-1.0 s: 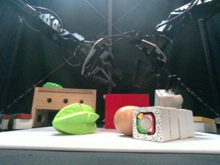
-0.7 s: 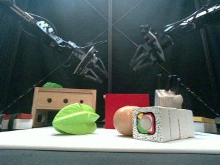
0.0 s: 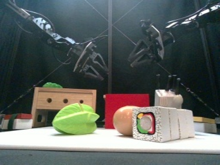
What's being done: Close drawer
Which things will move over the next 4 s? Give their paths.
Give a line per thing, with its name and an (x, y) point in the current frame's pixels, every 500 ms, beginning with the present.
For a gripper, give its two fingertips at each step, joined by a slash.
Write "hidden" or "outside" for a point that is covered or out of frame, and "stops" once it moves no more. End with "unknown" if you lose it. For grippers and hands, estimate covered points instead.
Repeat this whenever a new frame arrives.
robot's left gripper: (102, 78)/(109, 69) (98, 76)/(105, 67) (114, 81)/(119, 76) (118, 93)/(122, 90) (115, 99)/(120, 96) (113, 102)/(119, 100) stops
robot's right gripper: (129, 54)/(133, 63) (130, 46)/(132, 56) (129, 57)/(130, 65) (127, 71)/(127, 73) (123, 85)/(123, 86) (124, 91)/(124, 92) (124, 94)/(125, 95) stops

